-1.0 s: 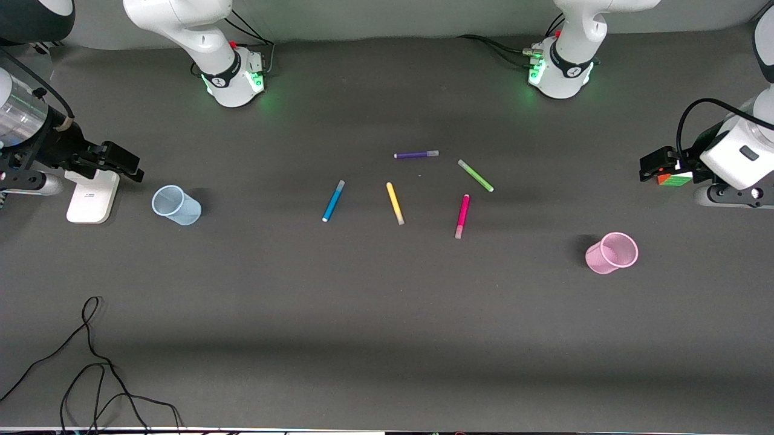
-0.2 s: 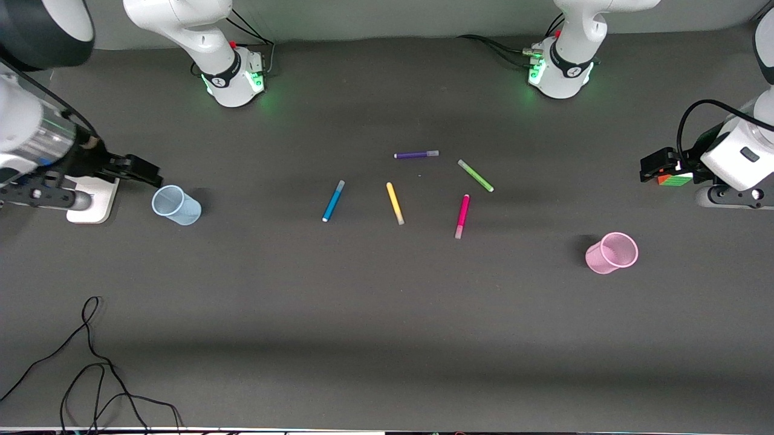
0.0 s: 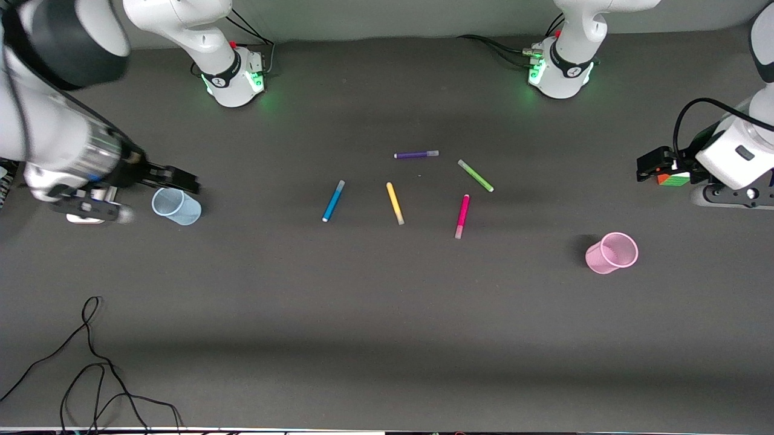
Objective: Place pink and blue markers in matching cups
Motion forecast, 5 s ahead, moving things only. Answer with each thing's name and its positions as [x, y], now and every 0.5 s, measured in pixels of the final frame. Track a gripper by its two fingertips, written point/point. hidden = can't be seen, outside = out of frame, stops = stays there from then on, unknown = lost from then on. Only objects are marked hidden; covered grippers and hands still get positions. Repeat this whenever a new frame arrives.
blue marker: [334, 201] [334, 201] [334, 201] [334, 201] [334, 201] [334, 201] [331, 201] [327, 202] [320, 203] [250, 208] [183, 206]
pink marker: [462, 216] [462, 216] [462, 216] [462, 216] [462, 216] [462, 216] [462, 216] [461, 216] [462, 217] [476, 223] [521, 227]
robot's left gripper: [640, 177]/[689, 179] [577, 164]/[625, 175] [519, 142]/[562, 160] [484, 145]/[521, 165] [466, 178]/[499, 194] [457, 200]/[487, 212] [452, 199]/[480, 211] [456, 203]/[473, 210] [461, 208]/[467, 211] [474, 214]/[480, 216] [511, 212]/[518, 214]
robot's right gripper: [159, 183]/[197, 189] [249, 191]/[284, 199] [289, 201]/[319, 210] [309, 198]/[338, 209] [311, 195]/[338, 206] [311, 204]/[337, 216] [317, 208]/[334, 215] [325, 212]/[330, 214] [309, 215]/[314, 217] [240, 221]/[247, 223] [169, 219]/[176, 220]

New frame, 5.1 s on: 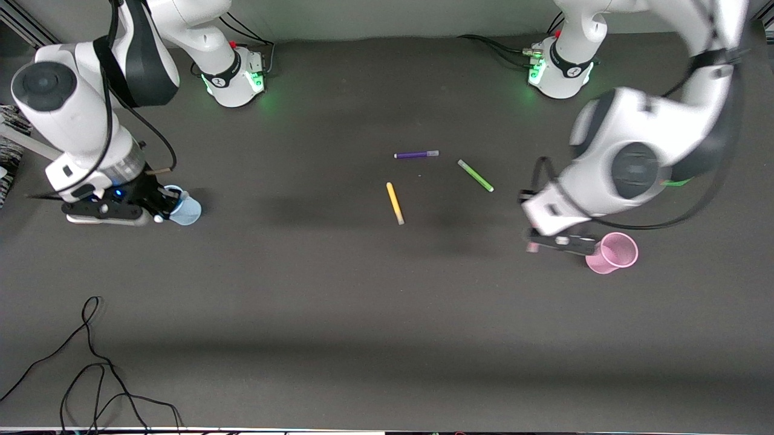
blue marker: [169, 204] [150, 205] [154, 206] [161, 206] [168, 207] stops
pink marker: [535, 227] [620, 212] [628, 217] [625, 225] [621, 232] [614, 247] stops
robot's left gripper: [532, 210]/[539, 211] [617, 198]/[625, 199] [635, 201]/[643, 201] [618, 210]/[625, 210] [617, 222]/[624, 222] [613, 229]/[633, 229] [622, 234]/[661, 234] [660, 213]/[707, 213] [661, 190]/[710, 189] [650, 180]/[700, 181] [648, 180]/[698, 182]
robot's right gripper: [160, 216]/[168, 216] [134, 212]/[141, 212] [146, 215]/[153, 215] [156, 214]/[162, 214] [146, 210]/[167, 210] [132, 214]/[168, 213] [112, 213]/[153, 212] [107, 212]/[151, 210] [95, 212]/[144, 209] [106, 206]/[151, 204] [122, 198]/[167, 196]

